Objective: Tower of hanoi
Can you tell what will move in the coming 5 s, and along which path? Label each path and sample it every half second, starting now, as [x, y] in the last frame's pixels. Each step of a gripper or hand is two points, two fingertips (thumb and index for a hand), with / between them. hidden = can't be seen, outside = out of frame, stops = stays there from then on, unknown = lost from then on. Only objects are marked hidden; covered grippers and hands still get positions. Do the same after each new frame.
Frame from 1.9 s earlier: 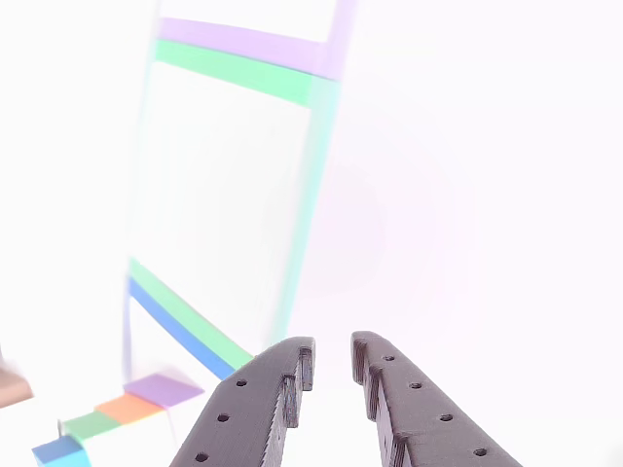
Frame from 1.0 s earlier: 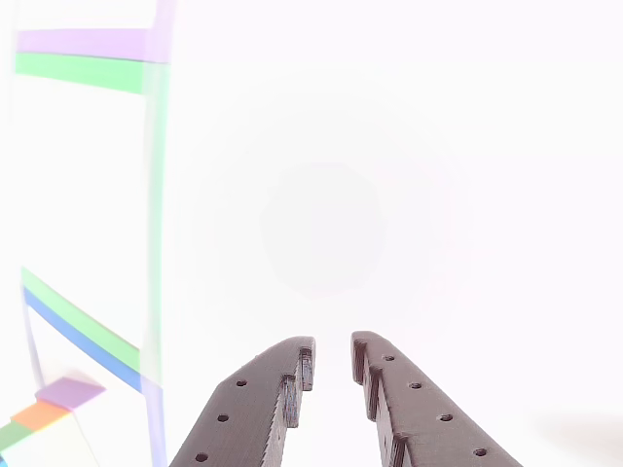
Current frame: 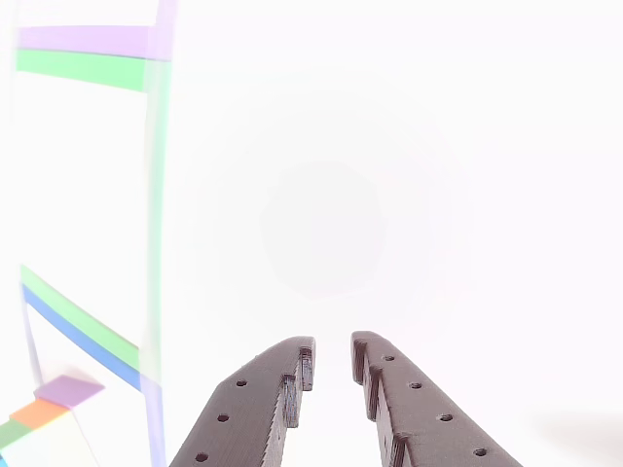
large purple block: [86, 422] [86, 422] [86, 422] [86, 422] [86, 422] [86, 422] [86, 422] [88, 424] [21, 255] hidden hidden
human hand: outside outside outside outside outside outside [9, 386]/[2, 459] [68, 372]/[83, 457] outside [64, 4]/[19, 29] outside

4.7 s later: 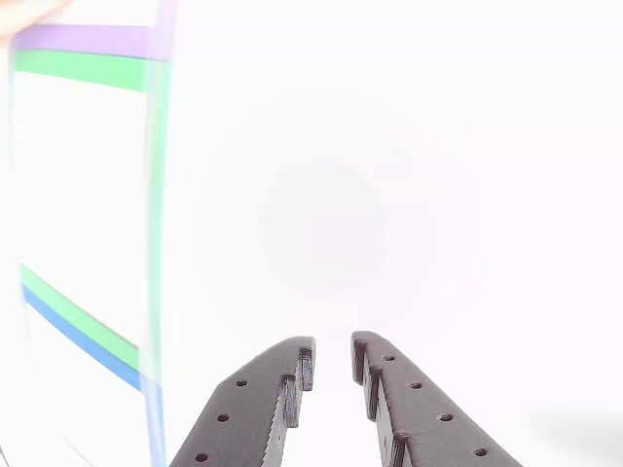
green block: hidden hidden hidden hidden hidden hidden hidden hidden [618, 434] [460, 398] [285, 364]
orange block: hidden hidden hidden hidden hidden hidden hidden hidden [609, 440] [454, 408] [282, 377]
large purple block: hidden hidden hidden hidden hidden hidden hidden hidden [600, 449] [448, 420] [281, 393]
black robot gripper: [310, 340]/[357, 335] [310, 340]/[357, 335] [310, 340]/[357, 335] [310, 340]/[357, 335] [310, 340]/[357, 335] [310, 340]/[357, 335] [310, 340]/[357, 335] [310, 340]/[357, 336] [298, 340]/[357, 336] [281, 338]/[357, 336] [252, 336]/[357, 336]

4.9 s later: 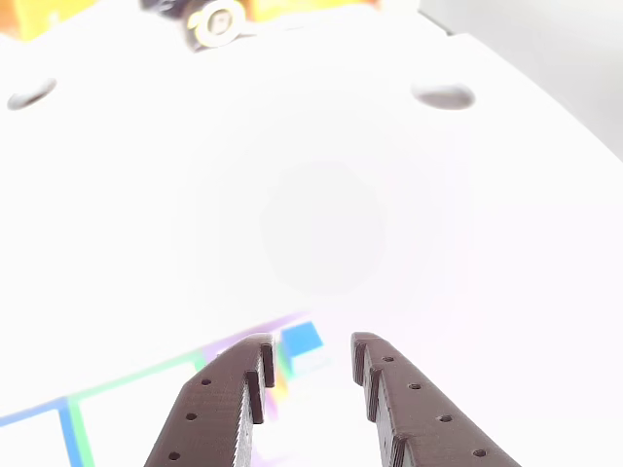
small blue cube: [305, 348] [216, 352] [188, 360] [211, 332] [264, 311] [262, 328] [261, 345] [260, 362] [258, 363] [287, 363] [305, 363]
green block: [302, 363] [216, 369] [194, 381] [219, 363] [268, 357] [267, 372] [266, 388] [265, 403] [264, 405] [295, 410] [321, 422]
orange block: [299, 376] [217, 384] [196, 399] [219, 388] [265, 384] [263, 399] [262, 414] [261, 429] [260, 431] [290, 437] [312, 445]
large purple block: [296, 391] [220, 403] [200, 421] [220, 416] [261, 415] [260, 427] [259, 439] [258, 451] [257, 453] [285, 458] [303, 461]
black robot gripper: [268, 337]/[357, 336] [189, 336]/[357, 336] [113, 343]/[357, 336] [110, 343]/[357, 335] [110, 343]/[357, 335] [111, 343]/[357, 335] [112, 343]/[357, 335] [113, 342]/[357, 335] [148, 339]/[357, 335] [210, 337]/[358, 335] [248, 336]/[359, 335]

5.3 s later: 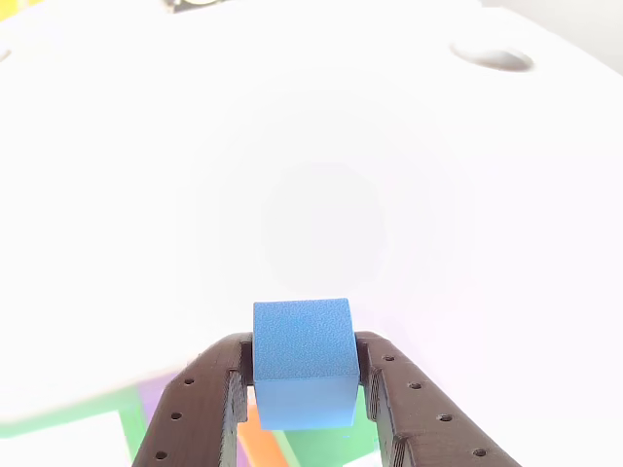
small blue cube: [305, 363] [305, 363] [305, 363] [305, 363] [305, 363] [305, 363] [305, 362] [297, 364] [277, 391] [244, 407] [186, 370]
green block: [331, 435] [340, 426] [378, 354] [438, 325] [592, 333] [619, 306] hidden hidden hidden [560, 303] [423, 297]
orange block: [316, 450] [328, 441] [367, 350] [420, 329] [549, 345] [602, 341] [613, 313] [618, 287] [607, 304] [536, 338] [397, 305]
large purple block: [304, 463] [316, 451] [356, 354] [409, 335] [521, 362] [574, 375] [594, 365] [604, 351] [586, 360] [509, 368] [381, 315]
black robot gripper: [248, 336]/[359, 335] [248, 337]/[359, 336] [248, 337]/[359, 336] [248, 336]/[359, 335] [248, 336]/[359, 335] [248, 336]/[358, 335] [248, 335]/[358, 334] [232, 334]/[357, 334] [187, 335]/[356, 334] [205, 338]/[357, 335] [294, 338]/[357, 335]

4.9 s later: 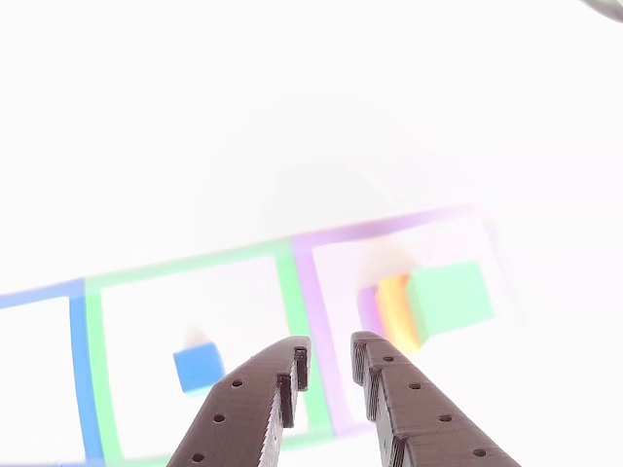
small blue cube: [200, 370] [132, 370] [74, 370] hidden hidden hidden hidden hidden hidden hidden hidden
green block: [449, 303] [323, 276] [207, 263] [165, 336] [203, 353] [222, 353] [240, 354] [259, 354] [264, 360] [268, 363] [282, 355]
orange block: [421, 309] [305, 289] [200, 282] [166, 363] [202, 380] [218, 385] [234, 390] [249, 394] [254, 400] [257, 403] [282, 404]
large purple block: [402, 318] [297, 303] [201, 301] [170, 388] [202, 412] [217, 415] [232, 419] [246, 422] [251, 428] [253, 431] [275, 434]
black robot gripper: [305, 339]/[357, 335] [250, 337]/[357, 335] [180, 339]/[357, 336] [26, 361]/[357, 336] [13, 366]/[357, 335] [13, 366]/[357, 335] [13, 366]/[357, 335] [13, 366]/[357, 335] [88, 352]/[357, 335] [161, 340]/[357, 335] [199, 335]/[360, 335]

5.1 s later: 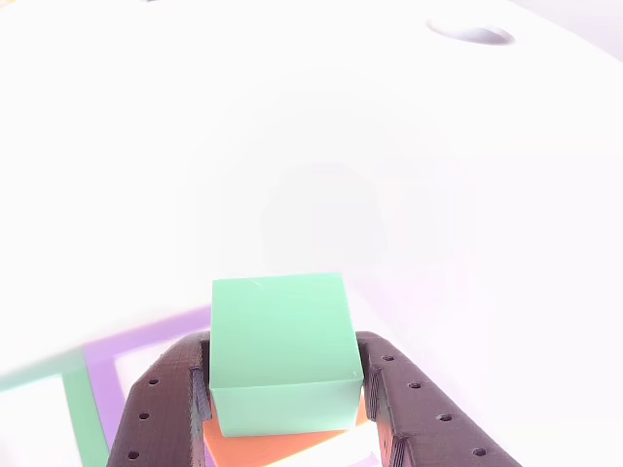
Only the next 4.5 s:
small blue cube: hidden hidden hidden hidden [389, 350] [444, 384] [543, 424] [605, 443] hidden hidden
orange block: [288, 404] [317, 449] [326, 459] [398, 368] [495, 351] [588, 411] hidden hidden hidden hidden
large purple block: [280, 435] [302, 461] [313, 465] [386, 373] [481, 356] [577, 410] hidden hidden hidden hidden

